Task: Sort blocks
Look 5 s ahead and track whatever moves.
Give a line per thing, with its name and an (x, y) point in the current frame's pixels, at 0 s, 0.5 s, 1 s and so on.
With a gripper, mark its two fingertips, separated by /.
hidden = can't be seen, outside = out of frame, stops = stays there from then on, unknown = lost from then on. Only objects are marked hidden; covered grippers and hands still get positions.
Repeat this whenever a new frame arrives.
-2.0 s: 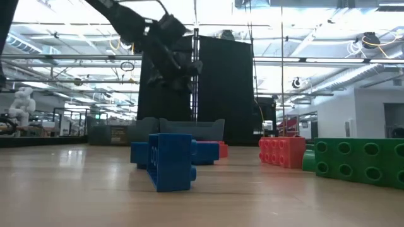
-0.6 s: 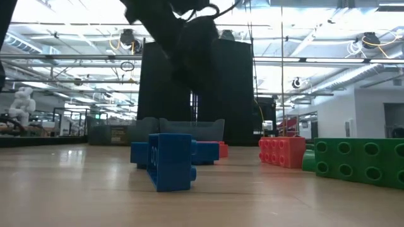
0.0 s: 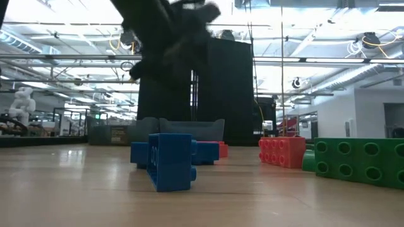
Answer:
square blue brick: (203, 153) (203, 148) (338, 173) (347, 175) stops
long red brick: (194, 149) hidden (193, 148) (145, 56) hidden hidden hidden hidden hidden hidden hidden
robot's left gripper: (192, 89)/(217, 76) (185, 137)/(212, 134) (189, 139)/(200, 138) (170, 58)/(177, 51) outside outside outside (39, 19)/outside (182, 62)/(206, 52) (206, 116)/(233, 114) (204, 154)/(227, 156)

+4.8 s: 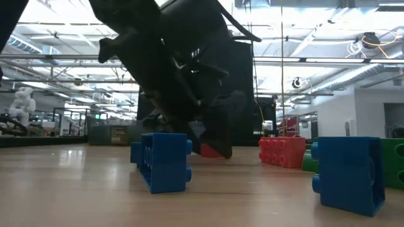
long blue brick: (165, 162) (165, 162) (165, 162) (165, 162) (165, 162) (165, 162) (165, 162) (165, 162) (166, 162) (171, 161) (175, 160)
small red brick: (215, 149) (216, 150) (198, 82) hidden hidden hidden hidden hidden hidden hidden hidden
robot's left gripper: (204, 145)/(231, 147) (212, 150)/(224, 150) (210, 81)/(219, 77) (102, 24)/(105, 14) outside outside outside outside (70, 41)/(80, 20) (196, 27)/outside (201, 102)/(171, 104)

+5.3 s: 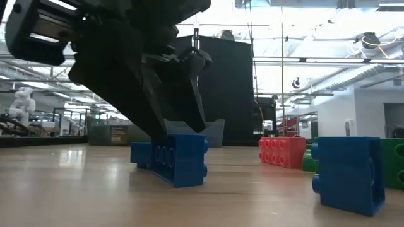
long blue brick: (177, 160) (182, 158) (204, 112) (220, 85) (211, 83) (205, 100) (201, 124) (199, 135) stops
robot's left gripper: (206, 109)/(172, 108) (201, 139)/(178, 139) (218, 88)/(211, 86) (223, 78)/(225, 78) (208, 81)/(212, 80) (205, 101)/(209, 100) (201, 106)/(208, 105) (225, 93)/(232, 84) (206, 103)/(200, 86) (197, 106)/(192, 93) (190, 101)/(184, 91)

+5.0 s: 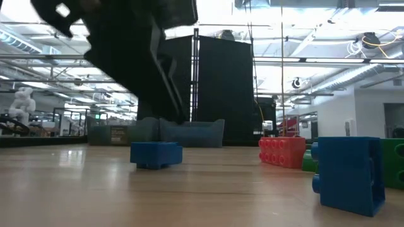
square blue brick: (152, 155) (131, 154) (104, 157) (83, 157) (52, 157) (39, 152) (49, 150) stops
robot's left gripper: (190, 101)/(184, 91) (178, 127)/(168, 126) (148, 133)/(139, 133) (116, 128)/(113, 127) (98, 129)/(83, 132) (97, 139)/(87, 141) (133, 81)/(133, 80) (51, 71)/(35, 65) (63, 103)/(30, 99) (73, 133)/(42, 135) (69, 146)/(48, 147)

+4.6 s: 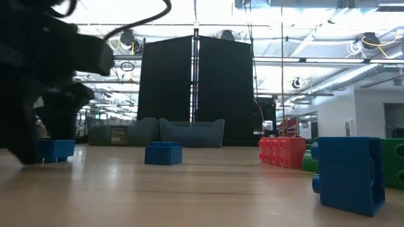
square blue brick: (49, 150) (53, 149) (82, 139) (129, 124) (176, 108) (192, 121) (191, 135) stops
square blue brick: (163, 153) (163, 153) (163, 153) (163, 153) (163, 153) (163, 153) (163, 153) (163, 153) (163, 153) (156, 153) (147, 154)
robot's left gripper: (75, 139)/(44, 141) (66, 146)/(50, 147) (131, 122)/(131, 122) (195, 89)/(201, 88) (192, 91)/(198, 89) (193, 105)/(203, 102) (206, 85)/(213, 74) (202, 76)/(188, 66) (194, 105)/(172, 94) (192, 124)/(171, 115) (172, 150)/(154, 145)

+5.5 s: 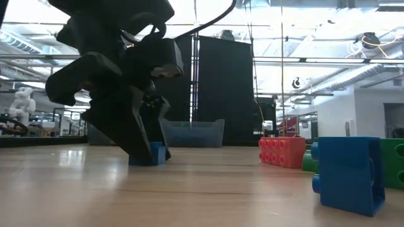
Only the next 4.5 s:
square blue brick: (147, 154) (149, 153) (176, 119) (190, 101) (186, 110) (185, 134) stops
robot's left gripper: (155, 159)/(138, 161) (155, 152)/(148, 153) (189, 124)/(192, 125) (206, 92)/(211, 91) (192, 99)/(200, 98) (211, 97)/(221, 89) (245, 63)/(238, 60) (280, 64)/(269, 64) (308, 70)/(284, 75) (304, 107)/(275, 117)

